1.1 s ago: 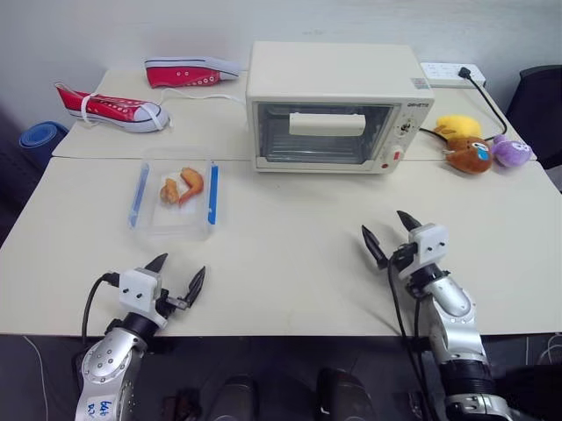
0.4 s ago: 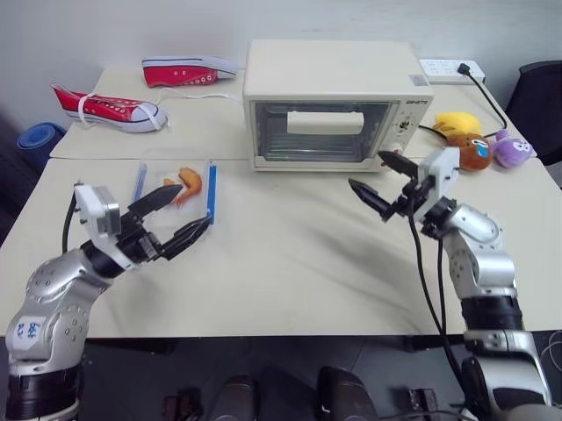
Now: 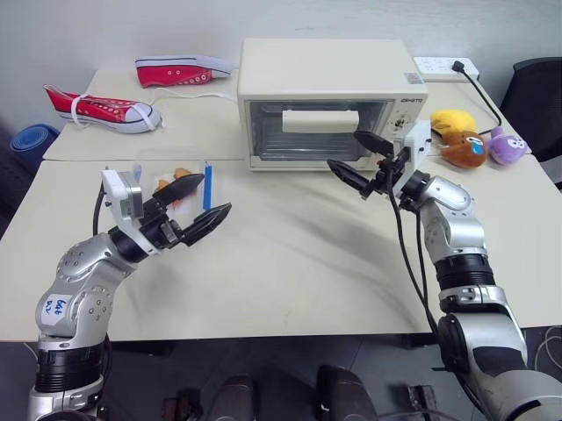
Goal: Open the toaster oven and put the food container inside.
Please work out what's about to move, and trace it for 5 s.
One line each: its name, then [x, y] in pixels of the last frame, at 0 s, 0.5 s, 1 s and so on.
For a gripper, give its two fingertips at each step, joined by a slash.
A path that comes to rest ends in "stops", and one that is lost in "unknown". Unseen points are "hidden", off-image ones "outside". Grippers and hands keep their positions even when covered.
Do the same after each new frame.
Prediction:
glass toaster oven door with white handle: [314, 132] [311, 132] [313, 138] [313, 150] [314, 168] [318, 189] [320, 197] stops
clear food container with blue clips: [170, 196] [167, 198] [168, 198] [167, 198] [169, 198] [175, 195] [179, 193] [182, 192] [174, 195] [178, 197] [183, 199]
left gripper: [205, 175]/[231, 204] [204, 177]/[231, 206] [204, 173]/[231, 201] [213, 138]/[229, 151] [239, 142]/[245, 146] [270, 185]/[273, 188] [235, 205]/[251, 220] [97, 259]/[133, 268] [178, 222]/[181, 227] [176, 216]/[180, 222] [141, 217]/[146, 224]
right gripper: [353, 132]/[327, 160] [351, 128]/[325, 156] [352, 141]/[325, 167] [351, 161]/[323, 190] [371, 182]/[344, 214] [407, 206]/[379, 239] [394, 200]/[373, 238] [371, 196]/[357, 242] [368, 203]/[356, 249] [364, 209]/[352, 255] [371, 213]/[359, 258]

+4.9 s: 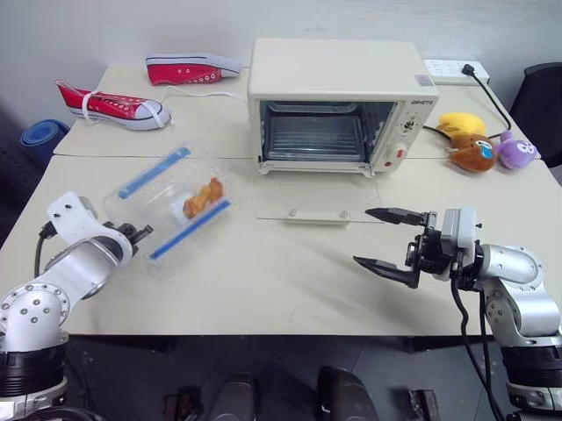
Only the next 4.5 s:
glass toaster oven door with white handle: [319, 197] [325, 198] [321, 197] [323, 198] [317, 197] [325, 198] [314, 196] [309, 195] stops
clear food container with blue clips: [172, 205] [225, 175] [317, 182] [324, 178] [317, 178] [327, 177] [314, 149] [307, 126] stops
left gripper: [133, 228]/[139, 235] [173, 173]/[176, 179] [264, 175]/[266, 181] [282, 161]/[284, 168] [234, 160]/[235, 164] [276, 229]/[278, 232] [299, 185]/[301, 189] [289, 153]/[291, 157] [247, 187]/[257, 197] [227, 218]/[233, 262]
right gripper: [364, 211]/[353, 257] [399, 221]/[382, 262] [407, 239]/[385, 277] [410, 241]/[384, 277] [409, 229]/[385, 261] [357, 230]/[356, 232] [348, 183]/[347, 187] [347, 153]/[345, 158] [382, 187]/[381, 190] [364, 219]/[364, 223]

